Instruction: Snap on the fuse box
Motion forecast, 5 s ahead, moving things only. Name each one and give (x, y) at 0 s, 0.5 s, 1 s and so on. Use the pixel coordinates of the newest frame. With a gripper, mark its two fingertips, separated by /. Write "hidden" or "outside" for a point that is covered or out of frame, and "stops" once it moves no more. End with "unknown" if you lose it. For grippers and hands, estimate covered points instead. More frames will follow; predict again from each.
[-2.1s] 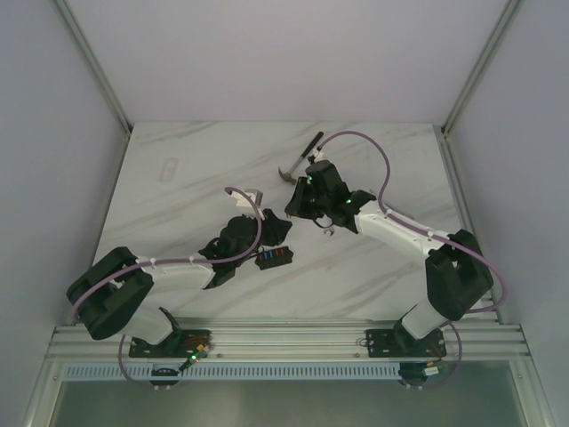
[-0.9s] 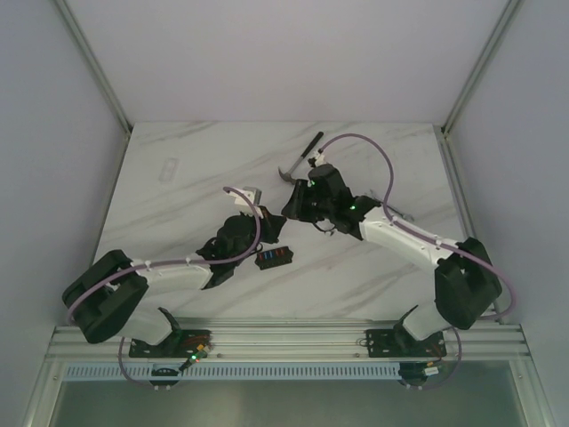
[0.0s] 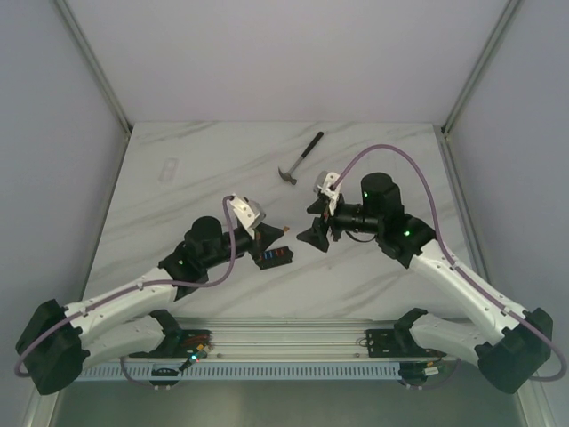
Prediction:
small orange fuse: (286, 229) (292, 238) (294, 243) hidden hidden hidden (282, 251) stops
left gripper: (284, 230)/(284, 233) (289, 238)/(289, 241) (292, 242)/(291, 246) (287, 244)/(284, 250) (278, 245)/(273, 255) (269, 247)/(262, 261) (267, 250)/(259, 265) stops
right gripper: (308, 210)/(297, 237) (295, 231)/(295, 247) (295, 238)/(295, 247) (295, 241)/(296, 246) (295, 243)/(297, 246) (294, 244)/(298, 246) (286, 248)/(290, 249) (279, 251)/(283, 252) stops

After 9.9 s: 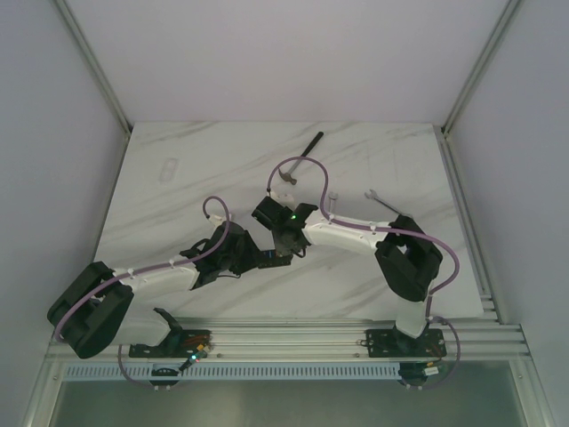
black fuse box: (274, 258) (274, 258) (274, 258) (274, 258) (274, 258) (274, 258) (274, 258) (275, 258) (274, 258) (272, 255) (267, 246)
small orange fuse: (279, 254) (279, 253) (279, 252) (279, 252) (279, 252) (279, 252) (279, 252) (279, 252) (279, 252) (276, 248) (268, 238)
left gripper: (262, 254)/(260, 265) (262, 254)/(260, 265) (262, 254)/(260, 265) (262, 254)/(260, 265) (262, 254)/(260, 265) (262, 254)/(260, 265) (262, 254)/(260, 265) (265, 252)/(258, 264) (260, 245)/(244, 257) (243, 230)/(226, 243) (225, 207)/(206, 219)
right gripper: (277, 254)/(282, 254) (278, 253)/(283, 254) (279, 250)/(284, 251) (280, 249)/(285, 250) (280, 250)/(285, 250) (281, 251)/(286, 251) (282, 252)/(286, 252) (283, 249)/(288, 248) (282, 244)/(291, 252) (278, 237)/(286, 260) (273, 218)/(280, 240)

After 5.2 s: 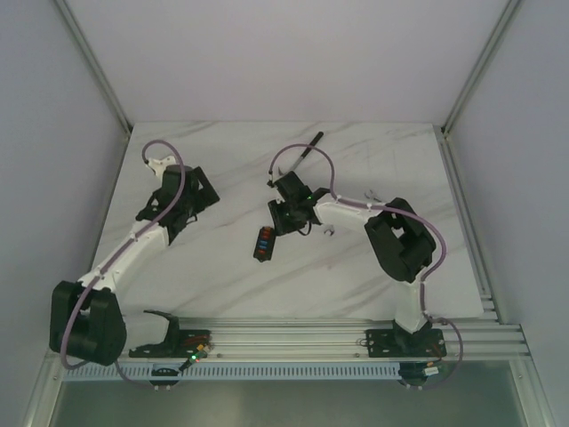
left gripper: (219, 199)/(199, 212) (183, 169)/(165, 176) (175, 171)/(157, 176) (186, 178)/(165, 181) (226, 191)/(205, 193) (257, 232)/(238, 234) (270, 249)/(252, 250) (274, 250)/(255, 252) (275, 248)/(255, 250) (270, 236)/(255, 240) (271, 233)/(260, 238)
right gripper: (271, 212)/(277, 234) (304, 193)/(306, 218) (310, 193)/(311, 219) (311, 195)/(312, 220) (319, 203)/(317, 228) (322, 208)/(320, 234) (323, 208)/(320, 234) (323, 208)/(320, 234) (320, 208)/(316, 233) (309, 207)/(299, 231) (297, 211)/(288, 230)

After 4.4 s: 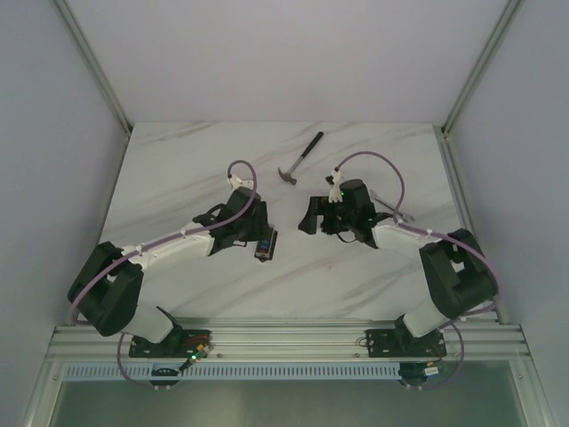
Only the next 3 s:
black fuse box: (266, 244) (269, 243) (273, 243) (286, 241) stops
clear plastic fuse box cover: (265, 243) (269, 242) (273, 241) (286, 239) stops
left gripper: (269, 237)/(253, 240) (271, 234)/(258, 238) (273, 230)/(264, 236) (283, 235)/(279, 248) (243, 212)/(226, 226) (188, 222)/(143, 236) (192, 218)/(143, 224)
right gripper: (311, 206)/(301, 231) (299, 210)/(291, 230) (288, 215)/(280, 229) (292, 204)/(284, 229) (350, 211)/(380, 219) (375, 221)/(417, 233) (379, 221)/(428, 226)

